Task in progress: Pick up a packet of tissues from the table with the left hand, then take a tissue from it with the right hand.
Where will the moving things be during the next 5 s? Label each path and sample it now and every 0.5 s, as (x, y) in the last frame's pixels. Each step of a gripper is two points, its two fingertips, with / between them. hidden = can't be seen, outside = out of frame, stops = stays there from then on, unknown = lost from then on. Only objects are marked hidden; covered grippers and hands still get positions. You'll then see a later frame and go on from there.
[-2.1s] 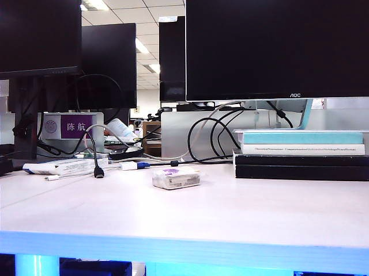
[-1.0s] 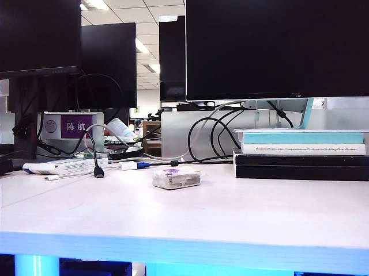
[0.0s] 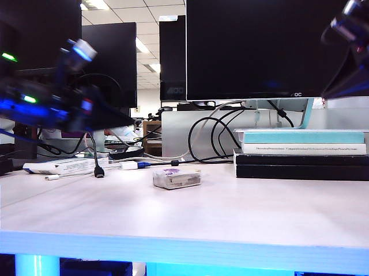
white and purple tissue packet: (176, 178) (176, 178) (180, 179) (182, 178) (192, 163) (209, 115) (228, 64) (249, 64) (249, 56) (250, 50) (258, 45)
folded beige tissue: hidden hidden hidden hidden hidden hidden (223, 55) (246, 54) (246, 47) (248, 41) (258, 36)
robot's left gripper: (123, 126)/(140, 126) (156, 155)/(172, 158) (170, 174)/(190, 181) (179, 183)/(198, 189) (194, 182)/(203, 184) (204, 130)/(207, 128) (226, 79)/(226, 68) (243, 82)/(244, 71) (243, 70)/(244, 58) (244, 66)/(245, 55) (255, 58)/(258, 48)
robot's right gripper: (321, 96)/(322, 97) (318, 98)/(319, 99) (320, 99)/(321, 99) (321, 100)/(321, 100) (320, 100)/(321, 100) (300, 40)/(300, 42) outside/(283, 25) outside/(273, 12) outside/(271, 17) outside/(272, 27) outside/(272, 14)

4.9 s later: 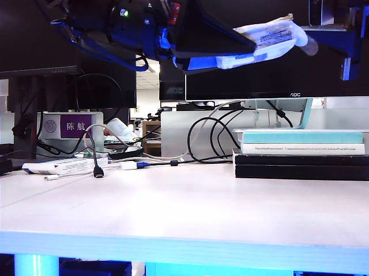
white and purple tissue packet: (261, 44) (238, 57) (194, 92) (189, 141) (184, 161) (183, 181) (182, 186) stops
folded beige tissue: (259, 34) (254, 46) (280, 113) (292, 172) (318, 189) (319, 193) stops
robot's left gripper: (255, 59)/(258, 49) (232, 72)/(235, 65) (188, 108)/(192, 105) (188, 155)/(196, 151) (180, 173)/(199, 164) (178, 149)/(200, 133) (139, 60)/(165, 45) (10, 25)/(44, 15) outside outside outside
robot's right gripper: outside/(272, 22) (271, 25)/(271, 27) (297, 99)/(298, 100) (301, 170)/(302, 171) (296, 174)/(341, 197) (297, 131)/(341, 153) (341, 1)/outside outside outside outside outside

